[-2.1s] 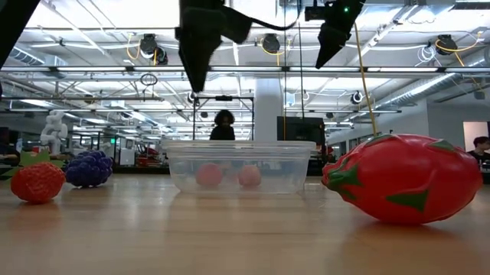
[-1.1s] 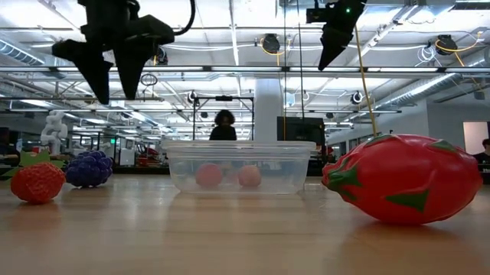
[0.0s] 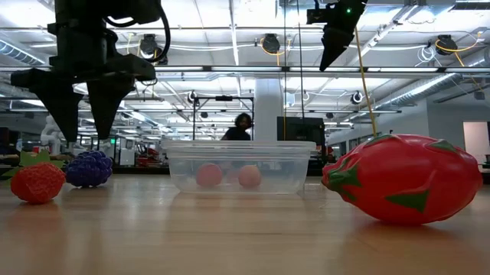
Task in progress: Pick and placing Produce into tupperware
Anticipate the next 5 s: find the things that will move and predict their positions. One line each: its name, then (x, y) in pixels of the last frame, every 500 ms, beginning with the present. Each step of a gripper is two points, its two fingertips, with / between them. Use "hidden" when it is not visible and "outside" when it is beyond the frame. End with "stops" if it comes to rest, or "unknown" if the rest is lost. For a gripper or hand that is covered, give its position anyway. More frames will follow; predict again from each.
purple toy grapes: (88, 169) (88, 169) (88, 169) (85, 168) (82, 168) (81, 169) (82, 169) (89, 157) (129, 101) (156, 73) (180, 65)
robot's left gripper: (74, 143)/(103, 141) (78, 143)/(106, 142) (79, 144)/(119, 139) (73, 155)/(112, 153) (64, 179)/(105, 179) (70, 179)/(108, 178) (74, 178)/(104, 178) (70, 176)/(99, 175) (115, 119)/(142, 109) (158, 88)/(181, 71) (171, 83)/(192, 64)

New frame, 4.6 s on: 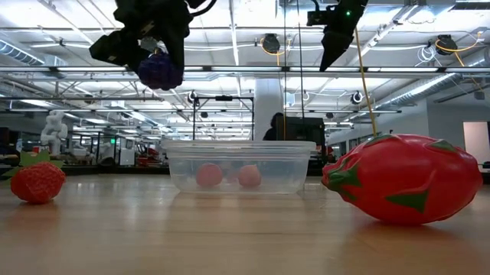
purple toy grapes: (159, 72) (185, 63) (200, 68) (213, 79) (223, 101) (234, 112) (239, 120) (240, 127) (238, 137) (237, 147) (240, 159)
robot's left gripper: (157, 88)/(181, 71) (185, 78)/(204, 56) (194, 71)/(211, 54) (213, 93)/(224, 87) (222, 118)/(229, 116) (241, 118)/(247, 114) (243, 130)/(250, 125) (246, 129)/(254, 125) (228, 151)/(237, 150) (236, 156)/(246, 154) (235, 160)/(247, 157)

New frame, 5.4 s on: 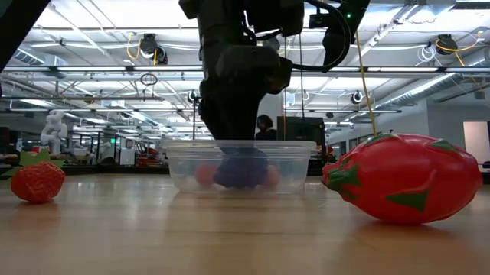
robot's left gripper: (234, 161)/(247, 157) (220, 97)/(231, 81) (190, 50)/(192, 35) (151, 76)/(153, 65) (41, 70)/(73, 60) (54, 72)/(105, 66) (30, 69)/(96, 65) (19, 126)/(82, 133) outside/(63, 181) outside/(64, 196) (16, 191)/(57, 195)

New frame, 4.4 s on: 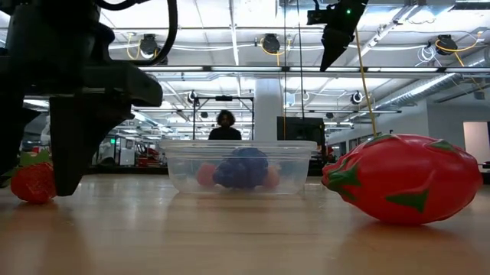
red toy strawberry: (37, 180) (37, 180) (38, 180) (48, 139) (89, 95) (151, 67) (206, 80) (211, 113) (208, 134) (207, 144) (206, 153)
robot's left gripper: outside/(63, 197) (14, 191)/(58, 195) (23, 192)/(51, 194) (25, 174)/(53, 175) (80, 90)/(103, 82) (147, 78)/(164, 69) (201, 89)/(215, 80) (200, 128)/(212, 124) (204, 140)/(216, 138) (203, 156)/(215, 155) (198, 160)/(209, 160)

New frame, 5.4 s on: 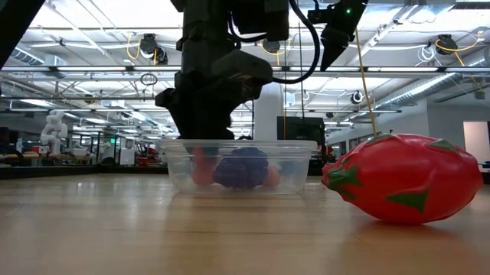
red toy strawberry: (204, 160) (202, 165) (200, 170) (198, 175) stops
robot's left gripper: (198, 161)/(209, 160) (198, 161)/(210, 160) (202, 159)/(222, 155) (206, 85)/(218, 82) (211, 91)/(221, 92) (210, 100)/(223, 102) (213, 102)/(227, 103) (228, 128)/(245, 123) (246, 147)/(264, 140) (236, 167)/(254, 164) (249, 152)/(267, 148)

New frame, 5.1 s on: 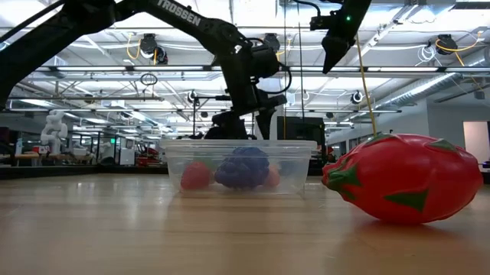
robot's left gripper: (251, 147)/(268, 144) (254, 161)/(272, 158) (250, 164)/(267, 162) (246, 165)/(264, 163) (252, 165)/(266, 163) (256, 165)/(266, 163) (249, 166)/(259, 166) (255, 133)/(263, 131) (194, 73)/(203, 73) (151, 38)/(161, 37) (127, 40)/(137, 40)
robot's right gripper: (325, 73)/(327, 70) (325, 73)/(328, 70) (324, 72)/(327, 69) (324, 72)/(327, 69) (324, 72)/(326, 69) (323, 72)/(327, 69) (323, 72)/(326, 69) (324, 73)/(327, 70) (322, 72)/(325, 69) (283, 45)/(285, 45) (253, 75)/(256, 76)

